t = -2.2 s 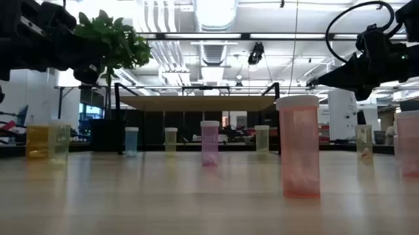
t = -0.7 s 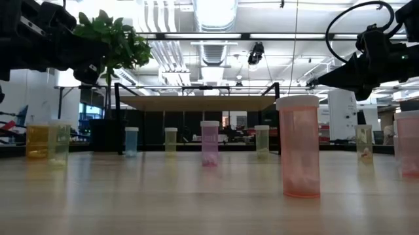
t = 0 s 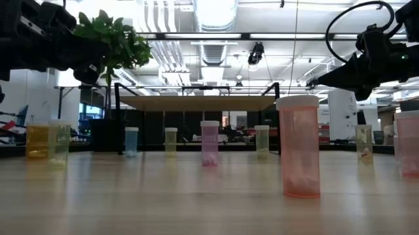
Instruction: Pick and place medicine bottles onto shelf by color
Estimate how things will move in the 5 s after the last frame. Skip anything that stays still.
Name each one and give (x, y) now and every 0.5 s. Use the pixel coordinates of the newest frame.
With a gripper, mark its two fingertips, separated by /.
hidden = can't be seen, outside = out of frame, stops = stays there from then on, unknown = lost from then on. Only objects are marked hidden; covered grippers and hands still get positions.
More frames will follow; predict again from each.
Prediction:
robot's left gripper: (109, 57)/(109, 57) (109, 57)/(109, 57) (114, 54)/(114, 54) outside outside outside (193, 4)/(193, 4) (209, 27)/(208, 23) (212, 73)/(205, 63) (216, 107)/(213, 105) (215, 118)/(213, 116)
robot's right gripper: (319, 92)/(319, 92) (319, 92)/(319, 92) (319, 92)/(319, 92) (314, 77)/(314, 77) (315, 79)/(315, 79) (315, 48)/(315, 48) (317, 30)/(317, 31) (317, 25)/(317, 25) (314, 36)/(314, 37) stops

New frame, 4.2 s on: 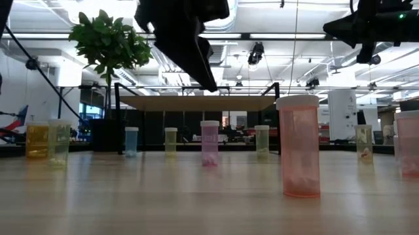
purple medicine bottle: (209, 143) (209, 143) (209, 143) (209, 130) (208, 99) (203, 64) (178, 65) (164, 83) (165, 85) (167, 88) (167, 92)
robot's left gripper: (212, 89)/(205, 83) (217, 110)/(214, 108) (213, 123)/(211, 121) (213, 124)/(212, 123) (211, 119)/(210, 118) (205, 48)/(205, 45) (177, 60)/(179, 59) (164, 78)/(167, 78) (165, 80)/(168, 79) (166, 85)/(169, 84) (167, 85)/(171, 84)

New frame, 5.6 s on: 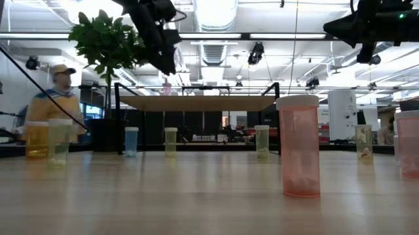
light green medicine bottle: (262, 142) (262, 142) (262, 142) (262, 142) (262, 142) (262, 142) (262, 142) (262, 142) (262, 142) (258, 132) (251, 112)
robot's left gripper: (169, 75)/(174, 73) outside outside outside outside outside stops
robot's right gripper: (314, 37)/(314, 37) (315, 29)/(316, 29) (315, 8)/(315, 9) (280, 14)/(280, 15) (266, 33)/(266, 34) (260, 69)/(260, 69) (268, 113)/(263, 109) (264, 128)/(259, 124) (265, 134)/(262, 131) (264, 132)/(262, 130) (239, 67)/(239, 69)

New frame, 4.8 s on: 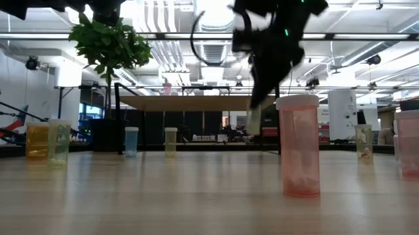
light green medicine bottle: (253, 118) (247, 103) (241, 88) (241, 89) (242, 94) stops
robot's left gripper: outside outside outside outside outside outside outside (145, 10)/outside (158, 8)/outside stops
robot's right gripper: (254, 103)/(253, 103) (226, 41)/(227, 43) (240, 74)/(243, 74) (239, 87)/(242, 88) (240, 88)/(244, 89) (239, 81)/(245, 82) (231, 42)/(236, 46) (226, 20)/(225, 29) (297, 43)/(282, 52) (312, 60)/(302, 68) (316, 104)/(306, 108)

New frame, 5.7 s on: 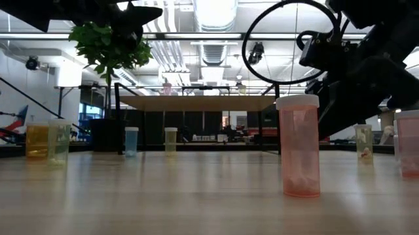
blue medicine bottle: hidden hidden hidden hidden (215, 50) (214, 64) (213, 82) (212, 92) stops
robot's left gripper: (159, 9)/outside (159, 7)/outside (159, 7)/outside outside outside stops
robot's right gripper: (315, 136)/(304, 134) (309, 132)/(304, 131) (305, 127)/(301, 127) (245, 34)/(246, 41) (216, 35)/(218, 40) (210, 71)/(213, 73) (208, 84)/(212, 85) (212, 88)/(216, 88) (211, 87)/(215, 88) (210, 83)/(217, 85) (213, 42)/(219, 47)

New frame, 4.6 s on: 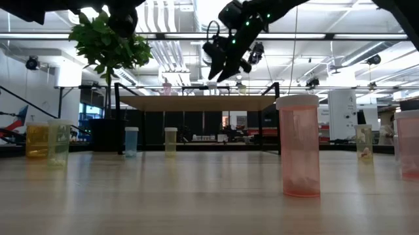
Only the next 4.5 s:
light green medicine bottle: (59, 144) (59, 144) (59, 144) (59, 144) (59, 144) (59, 144) (59, 144) (81, 109) (103, 75) (126, 41)
robot's left gripper: outside outside (131, 9)/outside (70, 73)/(53, 62) (64, 107)/(48, 105) (77, 107)/(57, 105) (72, 120)/(45, 120) (67, 123)/(48, 123) (63, 122)/(51, 122) (130, 26)/(123, 16)
robot's right gripper: (211, 77)/(218, 79) (215, 33)/(219, 39) (246, 10)/(243, 21) (256, 17)/(253, 27) (257, 19)/(253, 30) (257, 19)/(253, 30) (257, 19)/(253, 30) (257, 19)/(253, 30) (257, 20)/(254, 30) (275, 10)/(269, 20)

